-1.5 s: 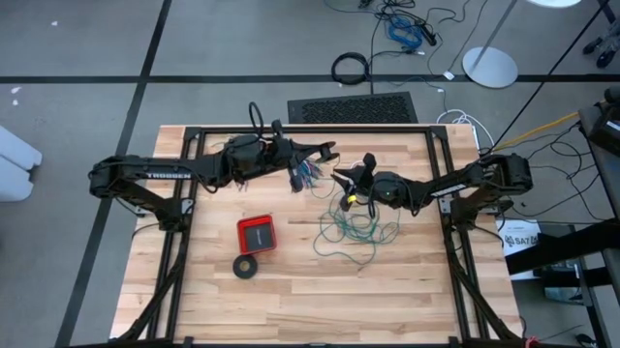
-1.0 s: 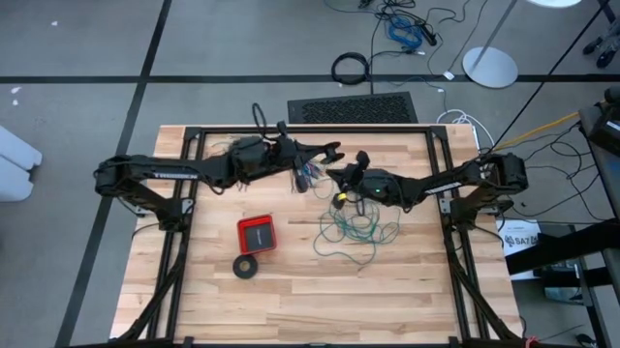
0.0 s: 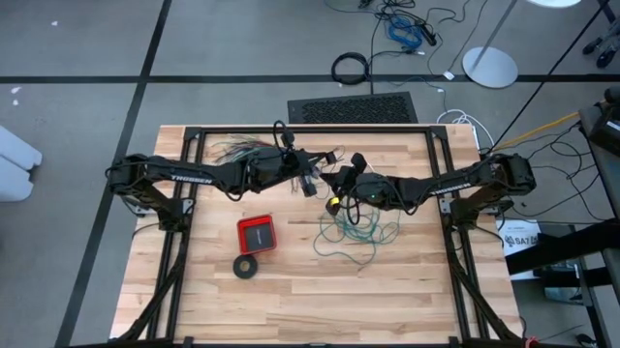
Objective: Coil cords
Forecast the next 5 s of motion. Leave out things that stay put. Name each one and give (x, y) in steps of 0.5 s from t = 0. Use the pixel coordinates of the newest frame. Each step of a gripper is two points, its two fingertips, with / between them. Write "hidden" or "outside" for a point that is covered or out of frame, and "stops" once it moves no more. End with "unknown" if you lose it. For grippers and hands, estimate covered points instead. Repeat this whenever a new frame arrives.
black wire spool: (330, 158) (330, 162) (330, 166) (332, 161) (332, 154) (332, 151) (334, 149) (338, 146) (341, 145) stops
robot's left gripper: (326, 154)/(326, 154) (324, 157)/(324, 157) (327, 167)/(327, 167) (327, 158)/(327, 158) (326, 150)/(326, 150) (325, 146)/(325, 146) (326, 146)/(326, 146) (332, 144)/(332, 144) stops
robot's right gripper: (321, 175)/(321, 175) (326, 177)/(326, 177) (350, 167)/(350, 167) (344, 166)/(344, 165) (342, 170)/(344, 168) (344, 175)/(345, 173) (344, 174)/(344, 173) (330, 169)/(330, 169) (328, 176)/(328, 176) (347, 177)/(351, 171) (354, 172)/(359, 166)

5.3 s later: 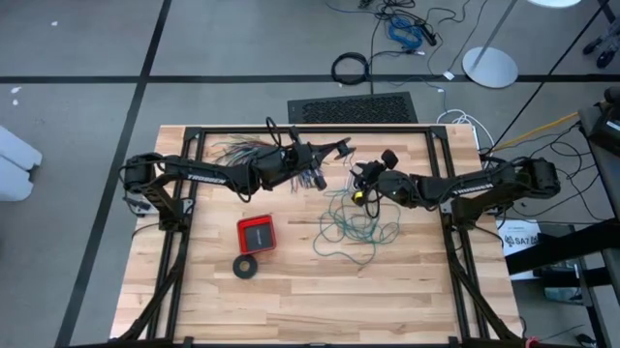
robot's right gripper: (351, 171)/(355, 165) (352, 166)/(354, 163) (352, 167)/(353, 166) (354, 173)/(356, 169) (354, 172)/(357, 167) (351, 168)/(352, 168) (342, 170)/(342, 170) (336, 165)/(336, 165) (340, 167)/(340, 167) (341, 162)/(341, 162) (337, 159)/(337, 159)

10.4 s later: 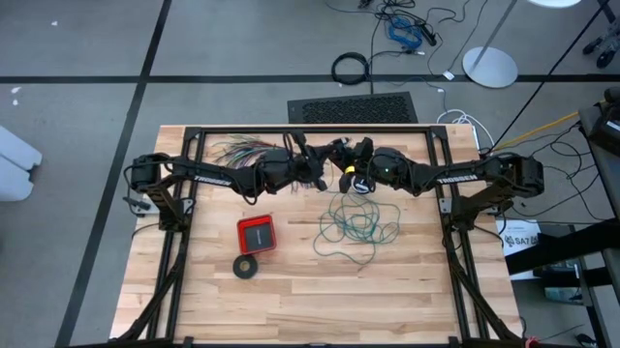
robot's left gripper: (336, 146)/(336, 146) (334, 146)/(334, 146) (329, 144)/(329, 144) (328, 145)/(328, 145) (334, 157)/(334, 157) (331, 152)/(331, 152) (333, 151)/(333, 151) (332, 143)/(332, 143) (328, 133)/(328, 133) (330, 135)/(330, 135) (333, 140)/(333, 140)
robot's right gripper: (330, 158)/(330, 158) (328, 162)/(328, 162) (327, 170)/(327, 170) (342, 169)/(342, 169) (352, 159)/(352, 159) (352, 156)/(352, 156) (351, 153)/(351, 153) (348, 155)/(349, 154) (347, 156)/(347, 155) (337, 151)/(337, 151) (325, 152)/(325, 152)

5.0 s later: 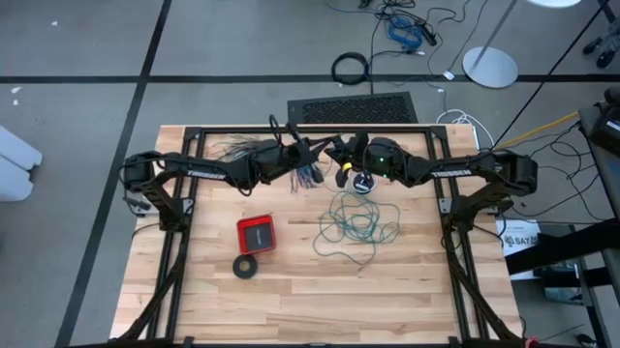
black wire spool: (338, 142) (334, 137) (334, 134) (334, 135) (331, 139) (333, 145) (333, 149) (335, 144) (335, 133) (337, 129) (336, 127)
robot's left gripper: (333, 140)/(333, 140) (330, 135)/(330, 135) (329, 132)/(329, 132) (330, 132)/(330, 132) (328, 137)/(328, 137) (329, 142)/(329, 142) (329, 146)/(329, 146) (329, 144)/(329, 144) (328, 132)/(328, 132) (333, 132)/(333, 132) (330, 125)/(330, 125)
robot's right gripper: (325, 152)/(325, 152) (324, 150)/(324, 150) (325, 147)/(325, 147) (326, 149)/(326, 149) (327, 156)/(327, 156) (349, 157)/(349, 157) (367, 153)/(367, 153) (358, 141)/(358, 141) (332, 140)/(332, 140) (326, 145)/(326, 145) (327, 152)/(328, 150)

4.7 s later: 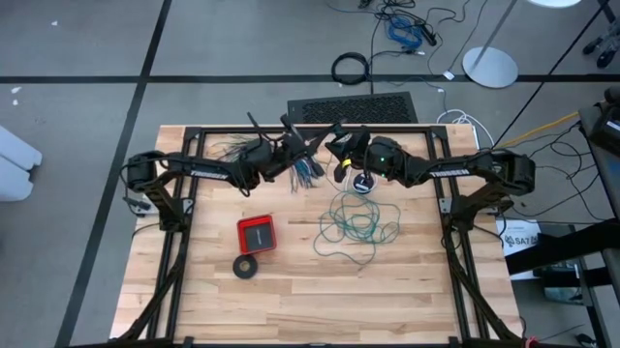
black wire spool: (338, 130) (335, 123) (334, 117) (334, 118) (333, 124) (333, 130) (334, 131) (335, 134) (337, 143) (339, 152) (336, 178)
robot's left gripper: (332, 129)/(332, 129) (330, 124)/(330, 124) (326, 114)/(326, 114) (326, 113)/(326, 113) (327, 119)/(327, 119) (328, 124)/(328, 124) (328, 126)/(328, 126) (329, 127)/(329, 127) (330, 131)/(330, 131) (334, 142)/(334, 142) (333, 171)/(333, 171)
robot's right gripper: (326, 145)/(326, 145) (328, 160)/(330, 157) (355, 156)/(358, 153) (359, 178)/(360, 175) (356, 185)/(358, 181) (358, 186)/(363, 177) (364, 183)/(378, 165) (372, 237)/(372, 214) (365, 222)/(374, 201) (362, 208)/(365, 203) (363, 227)/(364, 226)

